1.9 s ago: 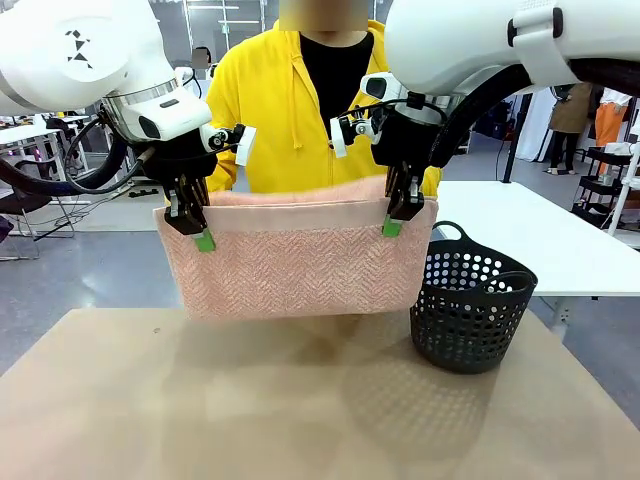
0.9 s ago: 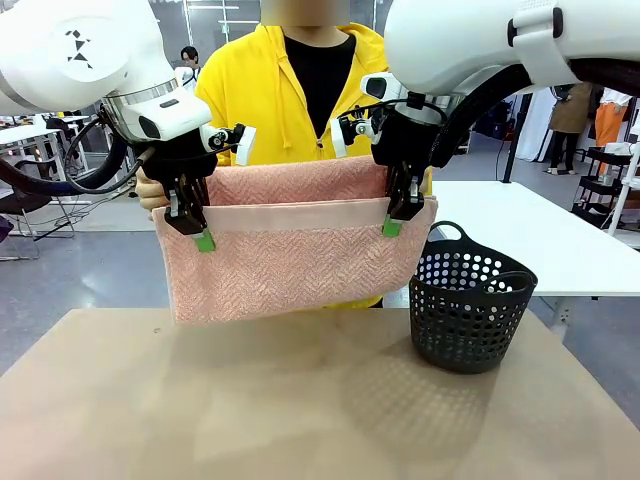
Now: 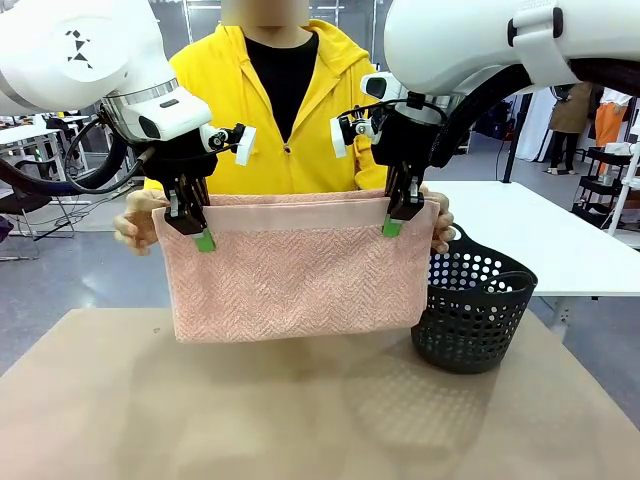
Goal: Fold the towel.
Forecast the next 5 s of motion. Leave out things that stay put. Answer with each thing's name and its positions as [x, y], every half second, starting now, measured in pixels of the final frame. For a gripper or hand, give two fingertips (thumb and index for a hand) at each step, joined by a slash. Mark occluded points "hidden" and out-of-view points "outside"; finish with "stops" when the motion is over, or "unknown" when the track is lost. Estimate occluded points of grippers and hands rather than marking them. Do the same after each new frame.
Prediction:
pink towel: [298, 264] [298, 264] [298, 264] [301, 263] [302, 256] [305, 251] [299, 250] [282, 250] [275, 329] [279, 346] [302, 341]
hand on the left: [170, 203]/[160, 212] [170, 204]/[168, 212] [170, 204]/[169, 213] [173, 203]/[174, 214] [177, 196]/[178, 207] [181, 189]/[178, 206] [181, 189]/[174, 212] [175, 204]/[165, 225] [186, 318]/[173, 329] [213, 334]/[189, 340] [264, 312]/[262, 310]
hand on the right: [421, 191]/[426, 197] [420, 191]/[421, 205] [420, 191]/[421, 205] [422, 190]/[420, 203] [423, 187]/[420, 203] [425, 186]/[419, 207] [418, 186]/[409, 203] [388, 178]/[378, 193] [365, 304]/[374, 319] [350, 321]/[369, 327] [360, 323]/[370, 325]
robot's left gripper: [210, 249]/[211, 247] [210, 249]/[211, 247] [210, 249]/[211, 247] [207, 254]/[212, 241] [202, 254]/[214, 224] [198, 212]/[206, 180] [150, 157]/[135, 136] [35, 138]/outside [38, 143]/outside stops
robot's right gripper: [388, 233]/[389, 235] [388, 233]/[389, 234] [388, 233]/[389, 234] [388, 229]/[389, 238] [389, 221]/[392, 240] [398, 159]/[400, 189] [466, 119]/[448, 141] [588, 114]/[545, 126] stops

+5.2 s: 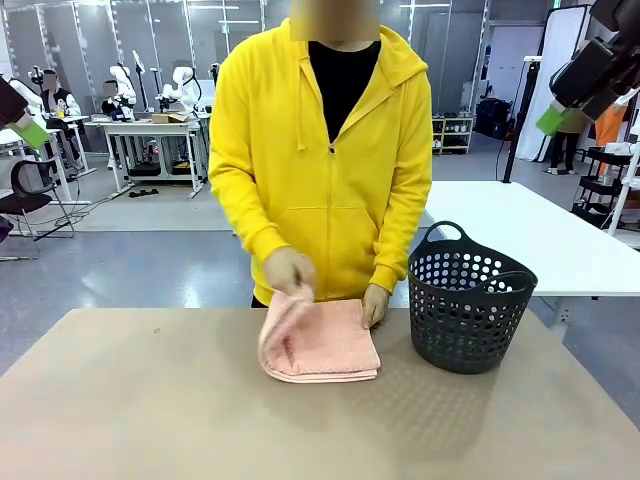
pink towel: [317, 340] [334, 339] [333, 337] [321, 347] [304, 386] [298, 410] stops
black perforated basket: [469, 302] [469, 302] [469, 302] [469, 302] [469, 302] [469, 302] [469, 302] [469, 302] [463, 294] [500, 234] [489, 204]
hand on the left: [297, 295]/[310, 291] [353, 328]/[363, 316] [319, 307]/[327, 304] [270, 298]/[268, 301] [242, 302]/[236, 306] [210, 305]/[203, 310] [201, 329]/[193, 337] [237, 327]/[231, 336] [298, 319]/[292, 328] [350, 316]/[343, 325] [382, 311]/[374, 320]
hand on the right: [365, 325]/[372, 325] [360, 305]/[367, 312] [351, 306]/[366, 316] [342, 319]/[360, 332] [334, 352]/[353, 366] [329, 371]/[351, 384] [390, 303]/[386, 314] [451, 231]/[446, 250] [443, 223]/[452, 232] [464, 200]/[456, 209] [451, 176]/[451, 198]

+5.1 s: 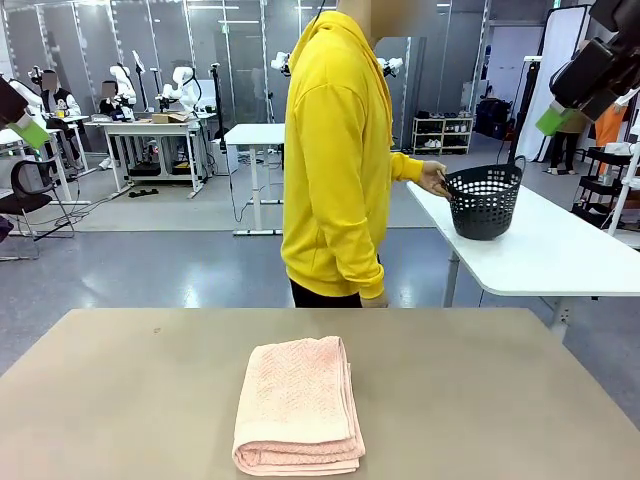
black perforated basket: [484, 200] [493, 191] [507, 192] stops
hand on the left: [387, 310]/[380, 319] [413, 293]/[404, 300] [437, 272]/[428, 279] [432, 277]/[423, 284] [437, 282]/[428, 290] [444, 291]/[435, 298] [451, 300]/[443, 306] [437, 288]/[427, 296] [431, 269]/[421, 279] stops
hand on the right: [446, 171]/[450, 196] [472, 156]/[470, 179] [482, 153]/[478, 179] [479, 155]/[480, 175] outside outside outside outside outside outside outside
robot's left gripper: [38, 143]/outside [38, 143]/outside [38, 143]/outside [38, 143]/outside [38, 143]/outside [38, 143]/outside [40, 147]/outside [85, 201]/[46, 193] [148, 264]/[110, 264] [206, 323]/[171, 336] [241, 360]/[210, 383]

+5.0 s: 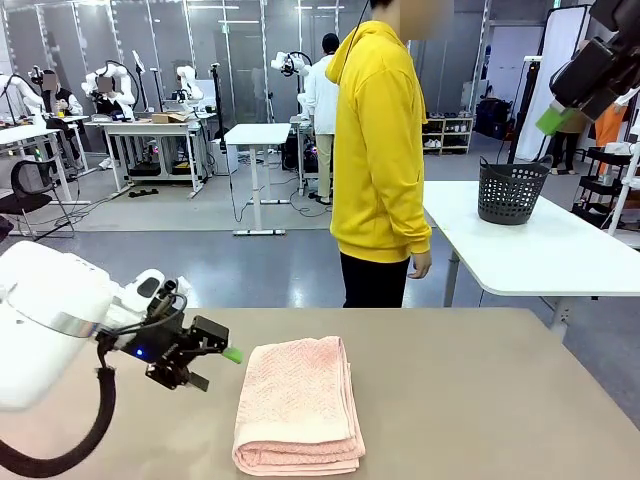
pink towel: [298, 409] [298, 409] [298, 409] [299, 409] [301, 408] [294, 402] [206, 391] [121, 391] [82, 395] [75, 401] [74, 404]
robot's left gripper: [241, 360]/[210, 383] [257, 377]/[228, 403] [265, 376]/[239, 404] [269, 393]/[269, 393] [274, 388]/[269, 394] [266, 379]/[262, 383] [192, 357]/[189, 361] [101, 355]/[98, 358] [56, 363]/[52, 367] [53, 364]/[24, 384] [39, 356]/[3, 374]

